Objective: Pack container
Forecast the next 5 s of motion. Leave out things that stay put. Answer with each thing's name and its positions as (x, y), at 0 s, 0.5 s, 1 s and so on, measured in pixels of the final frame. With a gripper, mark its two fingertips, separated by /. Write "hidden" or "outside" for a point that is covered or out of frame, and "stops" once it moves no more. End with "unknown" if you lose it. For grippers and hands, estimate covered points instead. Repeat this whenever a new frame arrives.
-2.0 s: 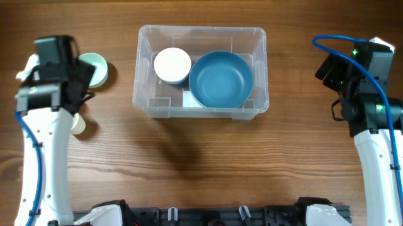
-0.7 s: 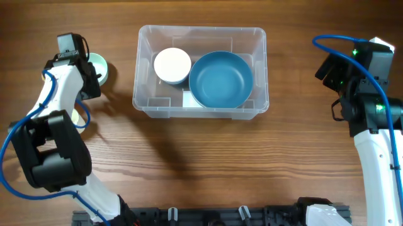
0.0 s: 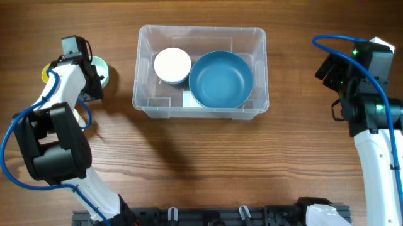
mint green bowl: (92, 72) (104, 66) (138, 51) (174, 39) (176, 58) (172, 64) stops
pale green cup: (69, 121) (69, 121) (69, 121) (69, 121) (69, 121) (69, 121) (69, 121) (69, 121) (69, 121) (80, 101) (96, 69)
robot's left gripper: (94, 90)/(94, 90) (107, 87)/(107, 86) (100, 41)/(100, 41) (160, 51)/(160, 51) (159, 65)/(161, 64) (120, 88)/(140, 74) (65, 121)/(86, 103) (60, 124)/(78, 106) (74, 120)/(88, 108) (90, 113)/(90, 113) (134, 66)/(134, 66)

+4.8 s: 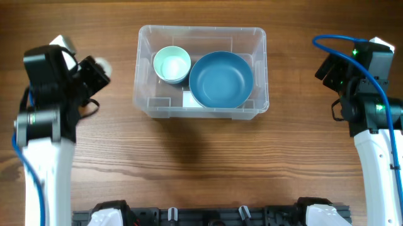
pale green cup: (96, 69) hidden hidden (169, 94) stops
pink cup: hidden (57, 101) (57, 101) (57, 101) (57, 101) (57, 101) (62, 109) hidden hidden hidden (171, 92)
robot's left gripper: (101, 66)/(101, 66) (175, 71)/(175, 71) (174, 84)/(182, 82) (98, 74)/(115, 67) (40, 98)/(55, 84) (61, 104)/(76, 94) (76, 105)/(76, 105) (139, 54)/(139, 54) (183, 83)/(183, 83) (182, 87)/(183, 87) (145, 75)/(168, 73)

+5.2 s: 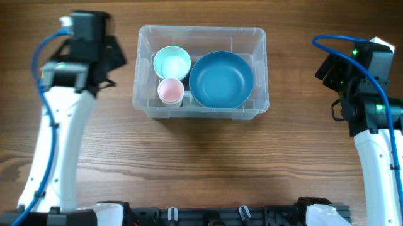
yellow cup: hidden (58, 77) (58, 76) (57, 73) hidden hidden (171, 89) stops
robot's left gripper: (88, 61)/(114, 51) (37, 56)/(61, 43) (73, 77)/(81, 75) (71, 59)/(72, 59) (171, 65)/(171, 65) (186, 85)/(186, 85) (183, 86)/(185, 87) (152, 78)/(180, 79) (66, 73)/(99, 56) stops
robot's right gripper: (331, 62)/(365, 81) (331, 62)/(365, 81) (331, 62)/(365, 81) (331, 62)/(365, 81) (331, 62)/(365, 81) (331, 62)/(365, 81) (331, 62)/(365, 81) (331, 62)/(365, 81) (331, 62)/(365, 81) (335, 66)/(370, 86) (378, 135)/outside

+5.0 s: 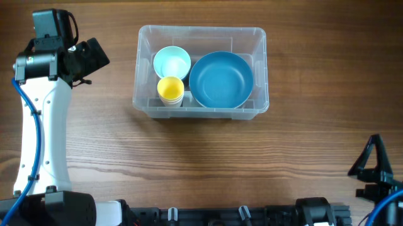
robot's left gripper: (66, 73)/(98, 56) (66, 73)/(98, 56) (66, 73)/(98, 56) (66, 73)/(98, 56) (66, 73)/(98, 56) (24, 81)/(65, 57) outside (37, 155)/(79, 142) (90, 121)/(123, 117) (93, 124)/(125, 118) (97, 123)/(131, 122)
robot's right gripper: (378, 135)/outside (292, 109)/(328, 106) (281, 117)/(314, 114) stops

